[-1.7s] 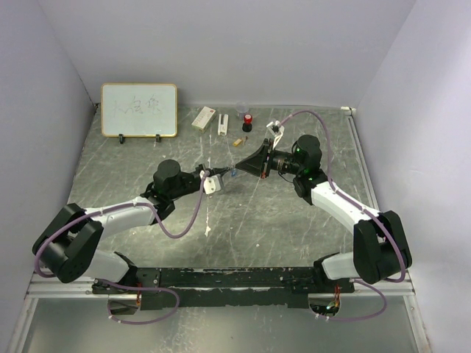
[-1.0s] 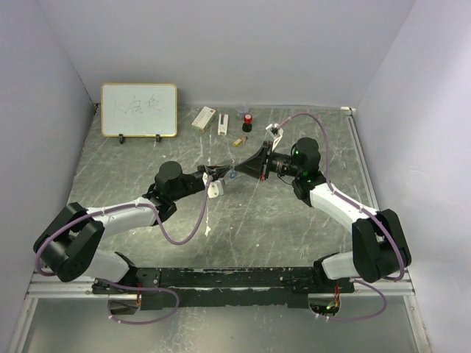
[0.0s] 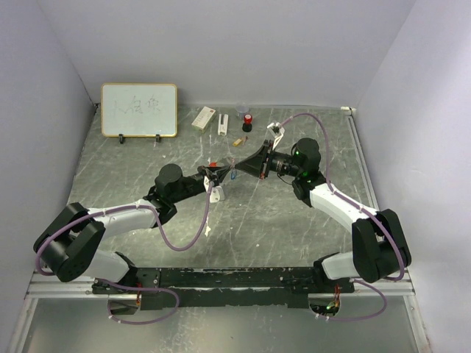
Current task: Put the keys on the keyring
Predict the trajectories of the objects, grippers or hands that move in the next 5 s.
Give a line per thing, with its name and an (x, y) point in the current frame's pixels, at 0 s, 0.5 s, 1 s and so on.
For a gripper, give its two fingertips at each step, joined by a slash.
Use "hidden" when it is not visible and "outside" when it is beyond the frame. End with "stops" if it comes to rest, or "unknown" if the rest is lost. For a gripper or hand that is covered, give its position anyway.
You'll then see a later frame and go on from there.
key with blue tag: (233, 174) (234, 173) (235, 172) (235, 171) (238, 170) (235, 167) stops
robot's left gripper: (232, 167)/(232, 167) (232, 169)/(232, 169) (231, 167)/(231, 167) (232, 167)/(232, 167) (231, 167)/(231, 167) (229, 165)/(229, 165) (228, 162)/(228, 162) (227, 159)/(227, 159) stops

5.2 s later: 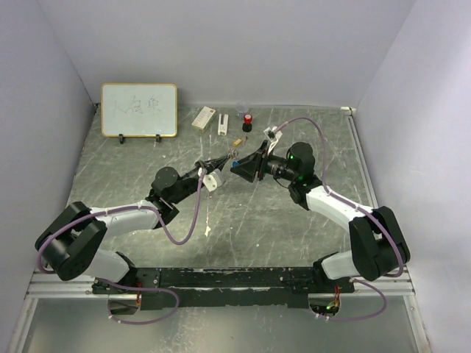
key with blue tag: (235, 162) (235, 160) (238, 160) (241, 160) (243, 158) (245, 155) (246, 151) (248, 145) (250, 145) (253, 144) (258, 142)
metal keyring holder with red grip: (222, 160) (222, 160) (221, 160) (223, 160) (224, 159) (224, 158) (227, 156) (230, 155) (247, 160) (249, 159) (254, 160)
robot's left gripper: (230, 156)/(230, 156) (230, 157)/(230, 157) (229, 154)/(229, 154) (230, 156)/(230, 156) (230, 154)/(230, 154) (230, 153)/(230, 153) (228, 151)/(230, 154) (222, 151)/(226, 156) (217, 144)/(223, 149) (222, 148)/(226, 152) (224, 147)/(227, 150)
robot's right gripper: (231, 168)/(236, 162) (233, 165)/(234, 165) (238, 164)/(238, 164) (241, 165)/(242, 165) (244, 160)/(245, 160) (247, 155)/(247, 155) (248, 153)/(249, 153) (250, 145)/(250, 145) (253, 147)/(253, 146) (255, 145)/(256, 144) (260, 143)/(261, 142)

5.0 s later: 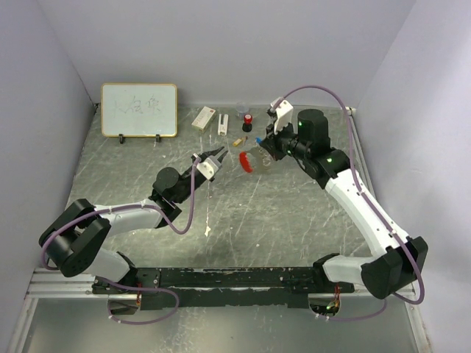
key with blue tag: (258, 142) (260, 151) (257, 157) (253, 158) (251, 160) stops
metal keyring holder with red grip: (254, 160) (246, 166) (253, 175) (253, 176) (240, 173) (240, 173) (239, 173) (241, 175) (241, 170) stops
robot's left gripper: (224, 147)/(227, 150) (226, 148)/(229, 153) (240, 154)/(242, 160) (245, 154)/(246, 161) (247, 160)/(248, 166) (248, 163)/(248, 169) (248, 165)/(248, 167) (247, 166)/(247, 168) (245, 166)/(245, 167) stops
robot's right gripper: (260, 143)/(261, 142) (262, 154)/(263, 154) (260, 158)/(261, 157) (255, 159)/(255, 159) (254, 160)/(255, 159) stops

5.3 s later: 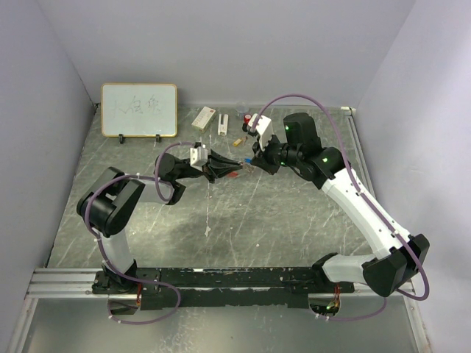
key with blue tag: (247, 161) (248, 160) (246, 159) (238, 159) (238, 159) (241, 160) stops
metal keyring holder with red grip: (239, 170) (236, 167) (234, 167) stops
robot's left gripper: (242, 167)/(242, 167) (241, 159)/(241, 159) (239, 158)/(239, 158) (234, 154)/(234, 154) (236, 153)/(236, 153) (238, 155)/(238, 155) (239, 156)/(239, 156) (239, 157)/(239, 157) (239, 155)/(240, 159) (238, 153)/(239, 157) (239, 150)/(239, 154)
robot's right gripper: (251, 161)/(252, 160) (252, 161)/(253, 161) (252, 159)/(252, 159) (253, 160)/(260, 153) (248, 155)/(255, 146) (240, 152)/(245, 144) (236, 153)/(238, 150) (236, 152)/(237, 151) (237, 151)/(238, 151) stops

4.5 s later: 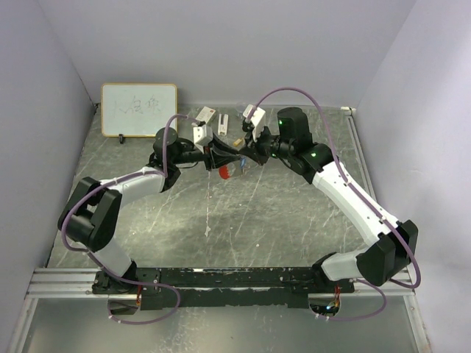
metal keyring holder with red grip: (231, 168) (230, 166) (230, 164) (241, 175) (241, 179) (237, 175) (239, 175) (230, 169) (229, 169) (231, 173) (230, 173)
robot's right gripper: (239, 151)/(239, 150) (241, 151)/(241, 151) (241, 152)/(242, 151) (242, 155)/(242, 154) (242, 155)/(242, 154) (242, 155)/(242, 155) (242, 156)/(249, 145) (248, 146)/(252, 141) (240, 151)/(244, 145) (237, 152)/(238, 151) (237, 155)/(238, 154)

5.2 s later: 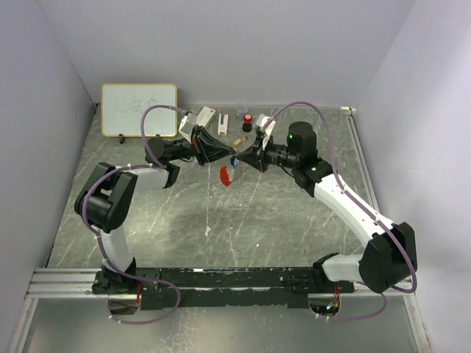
key with blue tag: (234, 161) (232, 156) (234, 159) (237, 163) (239, 164) (242, 164) (245, 165) (246, 167) (247, 169) stops
metal keyring holder with red grip: (229, 172) (231, 165) (232, 168) (233, 172) (235, 171) (237, 170) (242, 172) (245, 177) stops
robot's left gripper: (234, 151)/(234, 151) (232, 144)/(232, 144) (232, 147)/(232, 147) (236, 152)/(236, 152) (237, 153)/(237, 153) (235, 147)/(235, 154) (238, 140)/(239, 148) (243, 152)/(244, 158) (245, 153)/(245, 157) (246, 155)/(247, 159) (249, 159)/(249, 164)
robot's right gripper: (238, 157)/(238, 156) (242, 163)/(247, 156) (242, 151)/(245, 146) (238, 152)/(240, 148) (238, 151)/(238, 150) (242, 152)/(242, 152) (248, 151)/(248, 151) (248, 155)/(249, 154) (248, 156)/(249, 156) stops

